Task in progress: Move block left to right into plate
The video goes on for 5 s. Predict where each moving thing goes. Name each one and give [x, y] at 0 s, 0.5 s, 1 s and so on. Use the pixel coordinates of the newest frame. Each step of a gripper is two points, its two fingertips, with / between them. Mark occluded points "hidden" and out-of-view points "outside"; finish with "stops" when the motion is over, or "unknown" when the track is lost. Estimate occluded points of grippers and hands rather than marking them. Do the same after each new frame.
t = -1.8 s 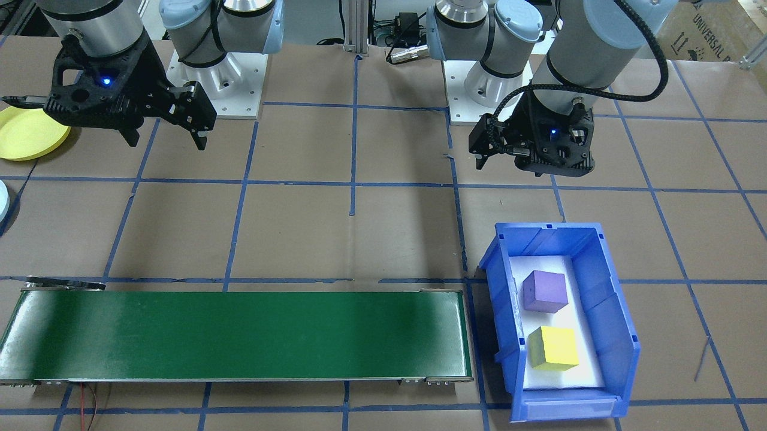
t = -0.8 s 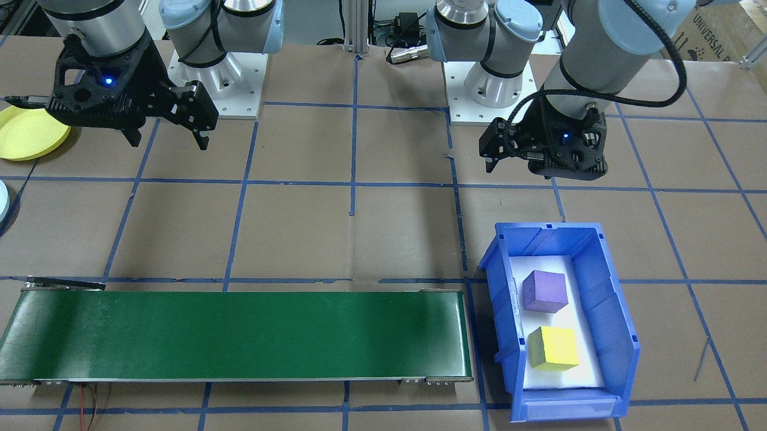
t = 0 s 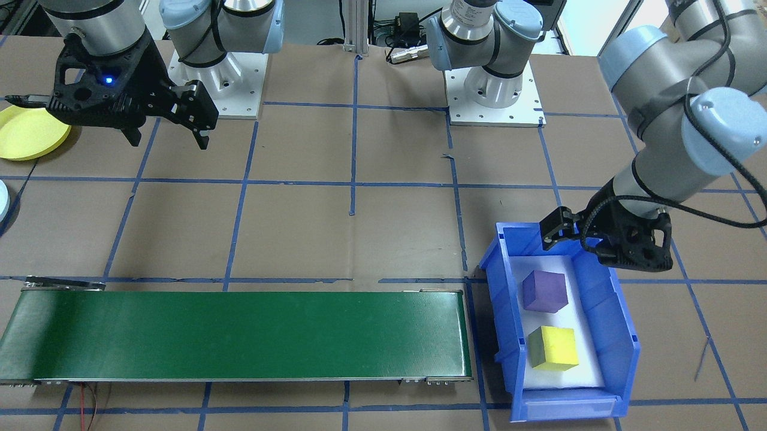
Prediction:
purple block: [544, 291] [544, 291] [547, 289] [557, 281] [567, 273] [532, 294] [484, 323] [446, 342] [434, 338] [423, 333] [406, 332]
left gripper: [204, 148]/[135, 145] [204, 148]/[135, 145] [204, 149]/[135, 145] [204, 149]/[135, 145] [204, 150]/[135, 146] [204, 150]/[136, 146] [205, 150]/[137, 146] [205, 150]/[138, 146] [205, 150]/[138, 147] [205, 151]/[138, 147] [189, 155]/[121, 152]
right gripper: [546, 248]/[603, 261] [536, 273]/[584, 288] [531, 288]/[573, 302] [539, 279]/[582, 288] [547, 270]/[591, 274] [511, 289]/[556, 293] [464, 315]/[509, 321] [432, 331]/[479, 338] [445, 317]/[495, 327] [457, 304]/[511, 317] [503, 315]/[560, 325]

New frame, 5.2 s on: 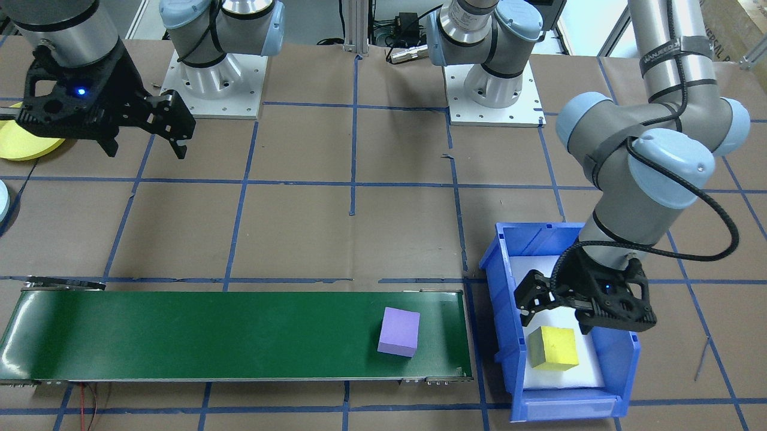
purple block: [399, 332] [379, 332] [359, 332] [341, 332] [322, 332] [303, 332] [283, 332] [264, 332] [244, 332] [225, 332] [206, 332]
yellow block: [554, 348] [552, 349] [551, 350] [550, 351] [521, 332] [489, 311] [446, 320] [402, 331] [386, 334] [371, 336] [352, 336]
left gripper: [181, 157]/[111, 154] [103, 195]/[55, 196] [28, 233]/[0, 240] [28, 297]/[0, 308] [48, 318]/[12, 328] [71, 336]/[26, 343] [83, 335]/[41, 343] [96, 334]/[57, 342] [98, 335]/[60, 342] [100, 335]/[63, 342] [111, 330]/[73, 336]
right gripper: [525, 323]/[584, 332] [526, 332]/[579, 342] [526, 340]/[574, 352] [531, 346]/[573, 353] [502, 323]/[546, 327] [470, 297]/[516, 298] [430, 306]/[472, 310] [389, 317]/[427, 323] [407, 296]/[458, 304] [426, 274]/[490, 284] [462, 240]/[524, 247]

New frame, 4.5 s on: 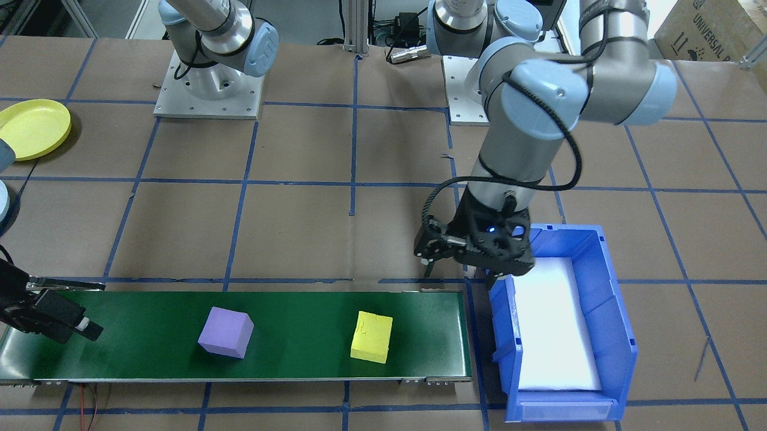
purple block: [225, 332] [206, 332] [187, 332] [168, 332] [150, 333] [133, 334] hidden hidden hidden hidden hidden
yellow block: [372, 336] [352, 336] [333, 336] [314, 336] [294, 336] [274, 336] [254, 337] [234, 337] [214, 338] [193, 338] [173, 338]
left gripper: [99, 335]/[62, 342] [111, 330]/[73, 336] [123, 324]/[83, 330] [134, 321]/[92, 325] [142, 325]/[98, 327] [151, 329]/[104, 329] outside outside outside outside outside
right gripper: [425, 274]/[489, 285] [461, 241]/[524, 248] [496, 208]/[558, 211] [524, 179]/[585, 179] [520, 172]/[580, 172] [516, 164]/[575, 165] [514, 163]/[572, 164] stops

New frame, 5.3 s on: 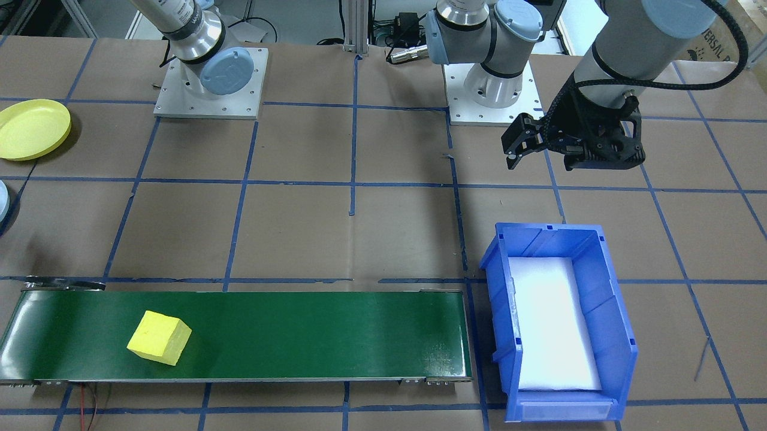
yellow block: [159, 338] [139, 338] [118, 338] [98, 338] [80, 340] [60, 336] [35, 272] [9, 178] [7, 134] [13, 119] [24, 124]
left gripper: outside outside [46, 301]/[2, 298] [83, 326]/[46, 317] [90, 345]/[56, 324] [75, 341]/[42, 322] [47, 274]/[22, 259] [15, 179]/[0, 166] [13, 136]/[0, 125] [11, 128]/[0, 117] [9, 143]/[0, 132]

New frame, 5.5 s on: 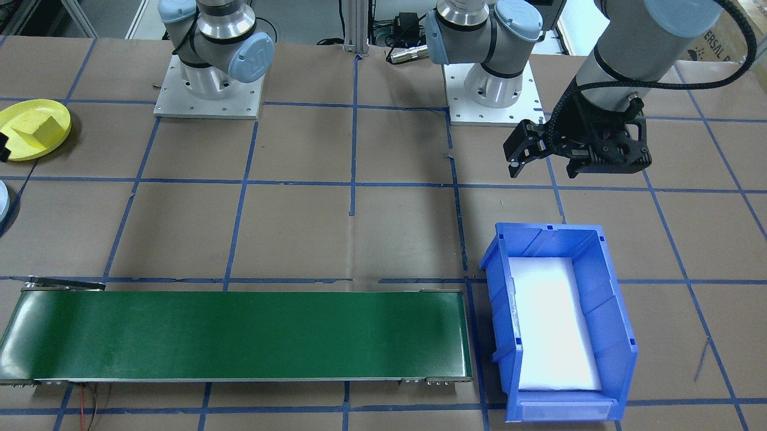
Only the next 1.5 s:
left gripper: [7, 158]/[0, 146] [100, 164]/[56, 157] [171, 169]/[101, 165] [192, 169]/[123, 164]

